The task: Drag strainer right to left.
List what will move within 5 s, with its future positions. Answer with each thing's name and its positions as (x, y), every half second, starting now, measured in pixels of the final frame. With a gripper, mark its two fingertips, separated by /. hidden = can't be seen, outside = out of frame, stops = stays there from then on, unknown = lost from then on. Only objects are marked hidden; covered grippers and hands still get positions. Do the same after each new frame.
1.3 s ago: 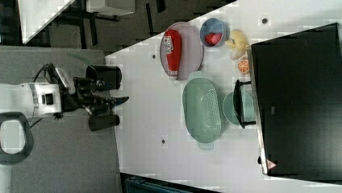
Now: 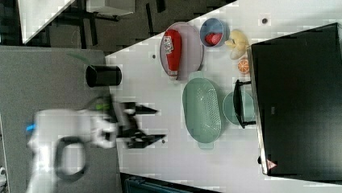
green oval strainer: (202, 110) (202, 110) (201, 111) (200, 113) (196, 114) (185, 112) (173, 115) (161, 113) (154, 113) (146, 114) (141, 117)
black robot gripper: (158, 111)/(165, 136) (178, 101)/(184, 124) (192, 97)/(197, 118) (198, 103)/(202, 122) (200, 108)/(203, 126) (187, 107)/(188, 127) (174, 110)/(176, 128) (163, 107)/(165, 124) (156, 108)/(157, 126) (148, 109)/(149, 127) (140, 112)/(142, 129)

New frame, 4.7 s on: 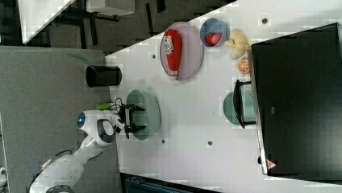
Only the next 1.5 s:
black robot gripper: (145, 110)/(146, 127) (141, 112)/(143, 129) (138, 111)/(142, 128) (98, 92)/(109, 111)

